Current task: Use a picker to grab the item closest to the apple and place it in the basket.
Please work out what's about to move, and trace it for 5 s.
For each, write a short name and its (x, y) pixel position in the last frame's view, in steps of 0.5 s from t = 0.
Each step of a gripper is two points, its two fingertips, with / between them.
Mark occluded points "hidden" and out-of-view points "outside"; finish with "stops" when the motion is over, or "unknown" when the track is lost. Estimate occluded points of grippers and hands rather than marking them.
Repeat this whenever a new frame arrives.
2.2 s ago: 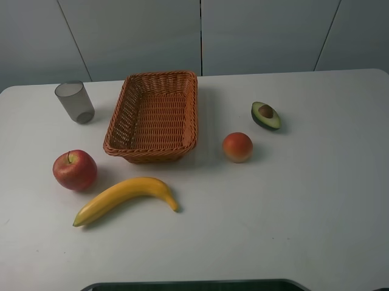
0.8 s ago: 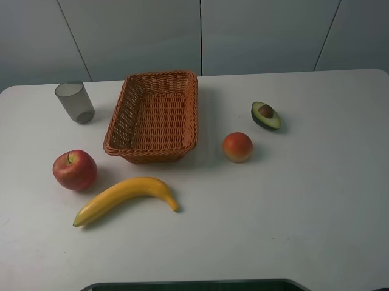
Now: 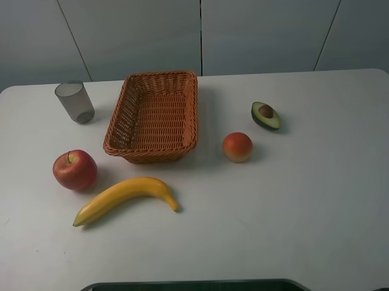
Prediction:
black robot gripper: outside outside outside (124, 205)/(114, 182) (130, 199)/(123, 176) (124, 212)/(114, 186) (120, 223)/(107, 195) (123, 218)/(111, 193) (122, 213)/(112, 193) (122, 212)/(112, 193) (117, 209)/(107, 188)

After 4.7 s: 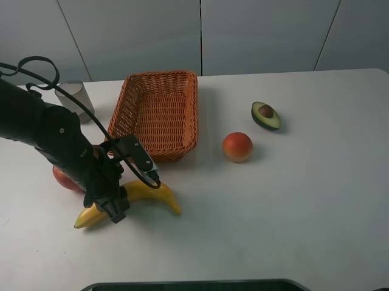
yellow banana: (126, 196) (118, 190) (110, 172) (129, 114) (146, 77) (149, 89) (154, 104) (154, 111) stops
black robot gripper: (122, 212)/(112, 193) (114, 207)/(104, 186) (101, 192)/(89, 170) (129, 131)/(113, 116) (150, 90)/(130, 83) (153, 99)/(134, 95) (163, 97)/(131, 96) (155, 90)/(116, 90) (109, 59)/(68, 51) outside outside

